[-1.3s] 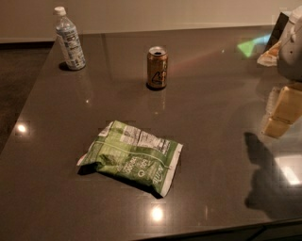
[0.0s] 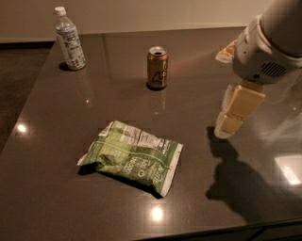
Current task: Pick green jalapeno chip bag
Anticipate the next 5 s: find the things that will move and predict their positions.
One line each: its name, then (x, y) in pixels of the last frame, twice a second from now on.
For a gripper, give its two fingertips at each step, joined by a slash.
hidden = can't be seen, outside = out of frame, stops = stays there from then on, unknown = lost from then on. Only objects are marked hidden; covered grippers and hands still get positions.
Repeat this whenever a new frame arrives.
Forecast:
green jalapeno chip bag: (133, 156) (133, 156) (133, 156) (133, 156) (133, 156) (133, 156) (133, 156) (132, 155) (123, 147) (126, 145) (129, 142)
robot gripper: (221, 135)/(218, 58) (198, 145)/(196, 70) (182, 154)/(181, 80) (173, 160)/(172, 89) (166, 167)/(164, 99) (160, 175)/(158, 109) (155, 182)/(152, 118) (151, 184)/(148, 130) (146, 175)/(146, 161) (149, 165)/(149, 155) (152, 156)/(151, 148)

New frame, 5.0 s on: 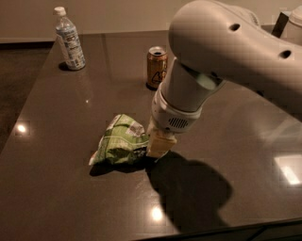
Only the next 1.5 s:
green jalapeno chip bag: (129, 142) (138, 128) (140, 113) (140, 104)
robot gripper: (152, 156)/(151, 148) (163, 139)/(161, 132) (169, 124)/(167, 117) (172, 115)/(169, 107)

